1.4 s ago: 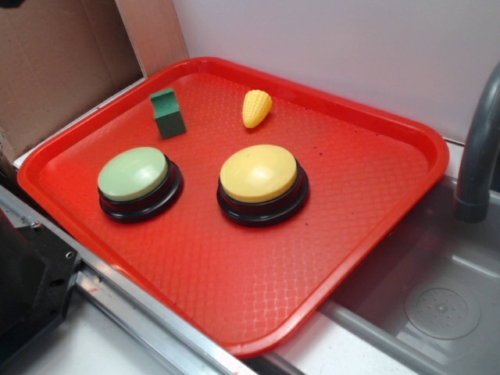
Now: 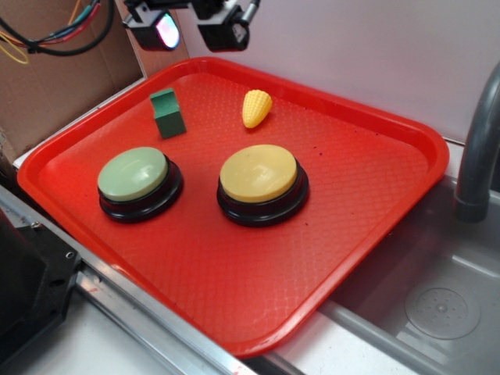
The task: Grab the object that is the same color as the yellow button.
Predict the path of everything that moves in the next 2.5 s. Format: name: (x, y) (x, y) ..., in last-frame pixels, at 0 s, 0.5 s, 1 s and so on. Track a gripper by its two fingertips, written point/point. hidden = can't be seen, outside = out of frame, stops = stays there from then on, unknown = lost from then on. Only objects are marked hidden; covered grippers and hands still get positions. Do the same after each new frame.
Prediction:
yellow toy corn: (256, 108) (256, 108) (255, 107) (255, 107) (237, 75) (220, 44)
robot's right gripper: (178, 48)/(233, 46) (212, 79)/(265, 73) (231, 108)/(282, 99) (244, 112)/(284, 106) (233, 90)/(272, 90) (207, 45)/(249, 48)

